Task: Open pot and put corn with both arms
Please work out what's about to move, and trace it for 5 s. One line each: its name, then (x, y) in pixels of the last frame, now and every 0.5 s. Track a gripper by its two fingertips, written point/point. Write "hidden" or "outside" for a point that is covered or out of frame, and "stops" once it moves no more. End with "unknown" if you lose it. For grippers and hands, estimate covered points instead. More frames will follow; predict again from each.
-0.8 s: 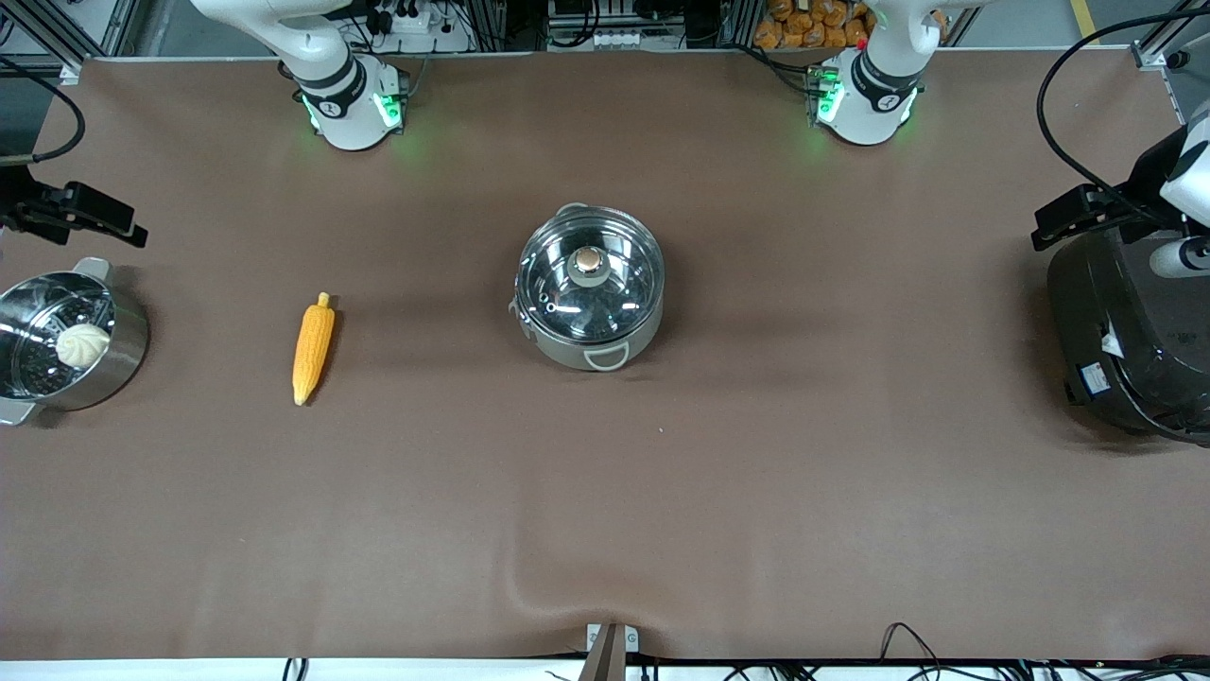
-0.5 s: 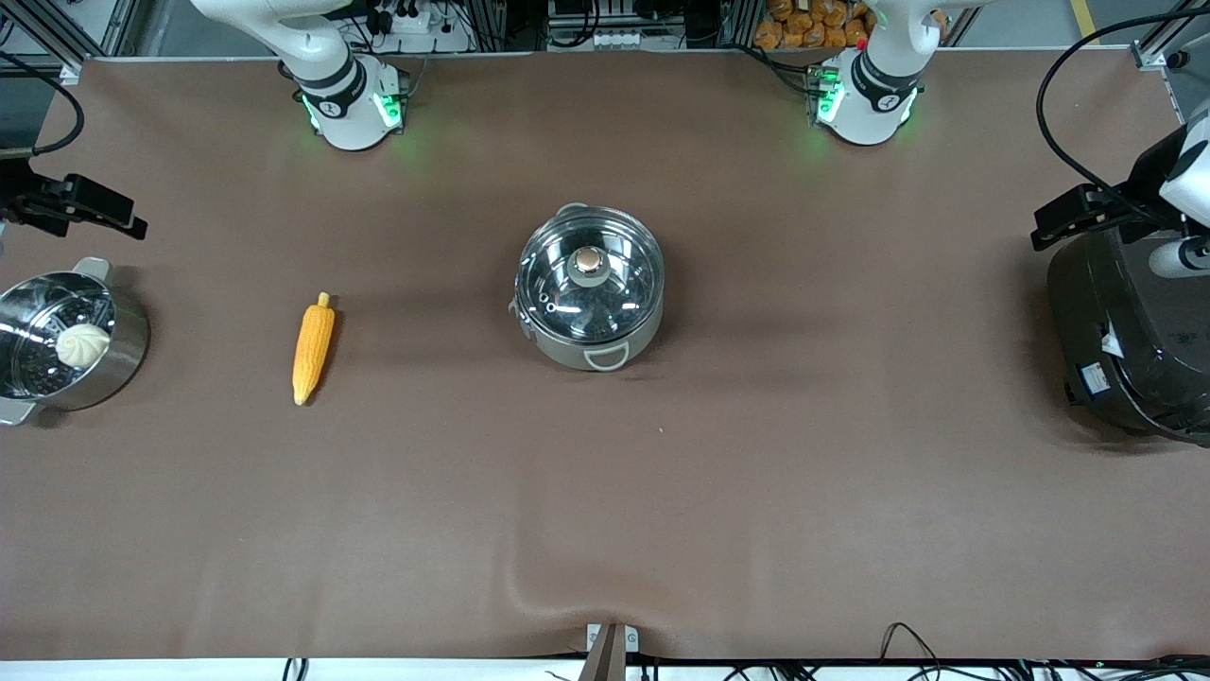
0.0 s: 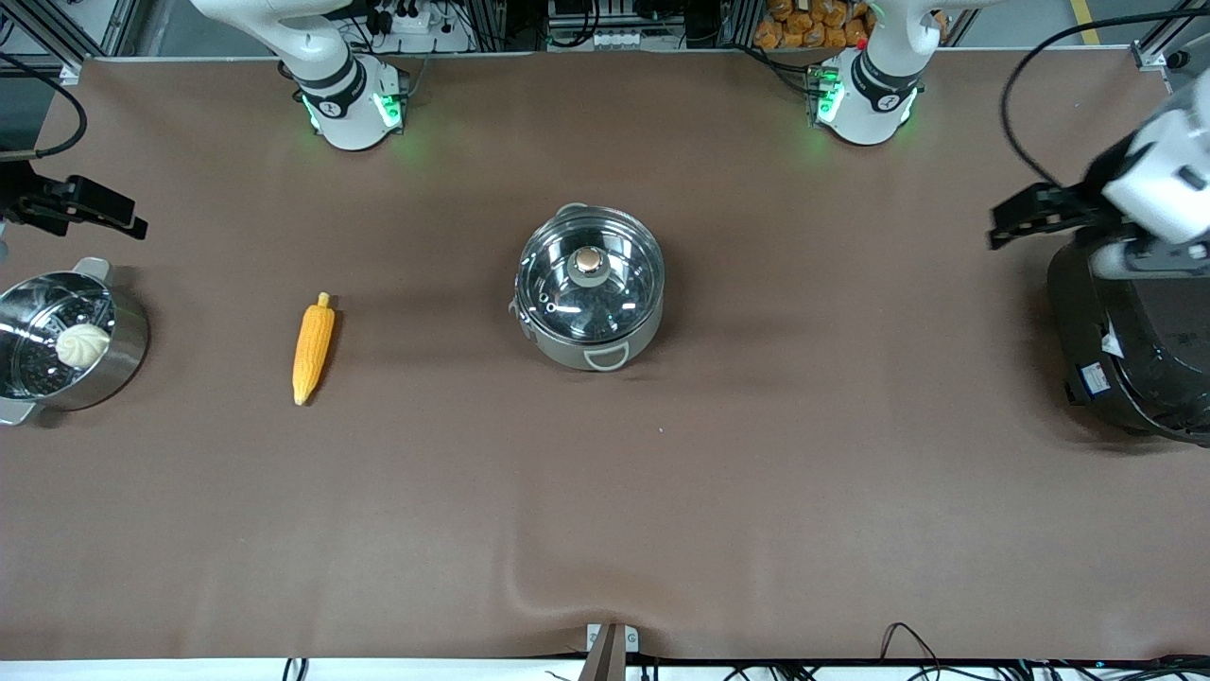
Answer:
yellow corn cob: (314, 348) (314, 348) (314, 348) (314, 348) (314, 348) (314, 348) (316, 350) (319, 352) (303, 350) (319, 333) (394, 305)
glass pot lid with knob: (590, 272) (590, 272) (590, 272) (590, 272) (590, 272) (590, 272) (591, 272) (593, 270) (619, 262) (787, 291) (899, 334)
robot's left gripper: (993, 243)/(1072, 242) (793, 265)/(866, 262) (614, 257)/(676, 243) (580, 254)/(631, 235) (567, 276)/(617, 255) (569, 274)/(613, 256) (568, 269)/(610, 251) (575, 264)/(601, 253) (596, 252)/(624, 239) (769, 275)/(804, 262) (900, 336)/(933, 328)
robot's right gripper: (71, 229)/(143, 232) (128, 284)/(192, 287) (203, 335)/(259, 337) (251, 351)/(303, 353) (269, 361)/(318, 362) (282, 358)/(330, 356) (288, 356)/(332, 352) (306, 359)/(326, 357) (295, 359)/(313, 357) (288, 348)/(308, 346) (391, 315)/(413, 315)

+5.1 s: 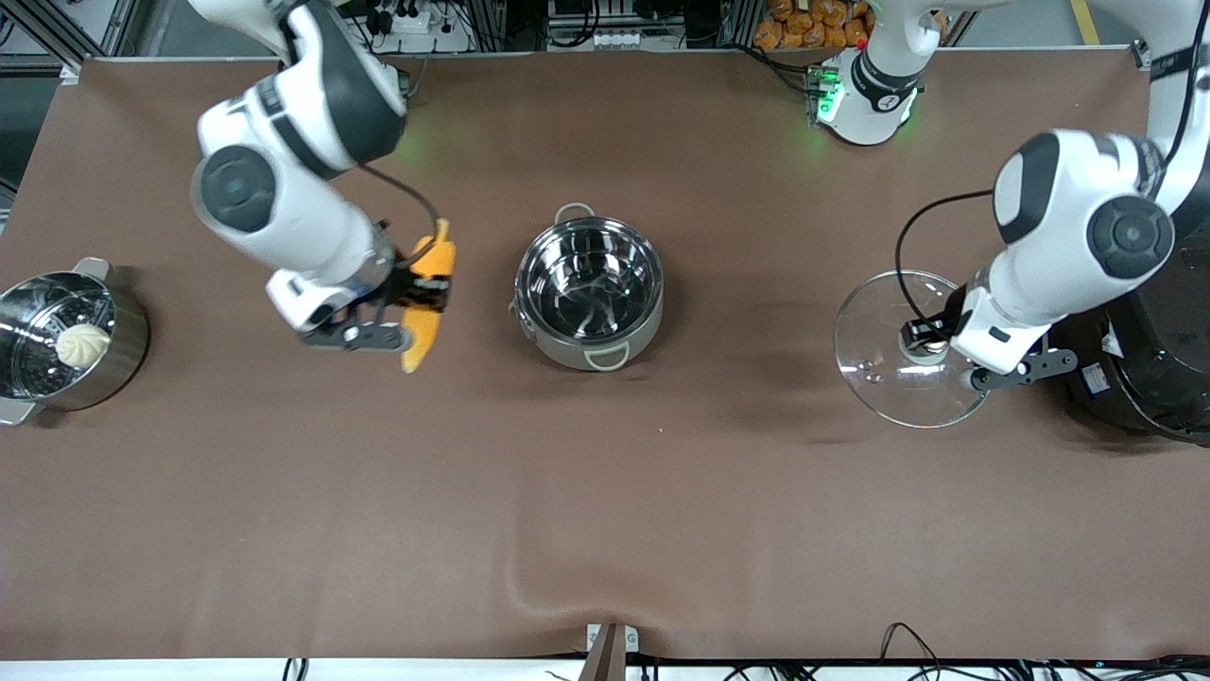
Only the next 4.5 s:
yellow corn cob: (427, 295) (545, 264) (577, 282) (591, 293) stops
glass pot lid with knob: (915, 348) (905, 341) (884, 331) stops
robot's left gripper: (911, 344)/(942, 337) (906, 336)/(933, 331) (881, 325)/(906, 321) (875, 331)/(912, 325) (947, 365)/(1001, 352) (1029, 318)/(1099, 303) (1042, 285)/(1118, 273) (1033, 263)/(1111, 254) stops
robot's right gripper: (420, 305)/(442, 306) (537, 271)/(558, 272) (565, 282)/(585, 284) (579, 295)/(598, 297) (579, 290)/(608, 293) (560, 296)/(615, 303) (411, 308)/(475, 317) (169, 298)/(239, 301) (65, 283)/(143, 282) (63, 258)/(141, 256)

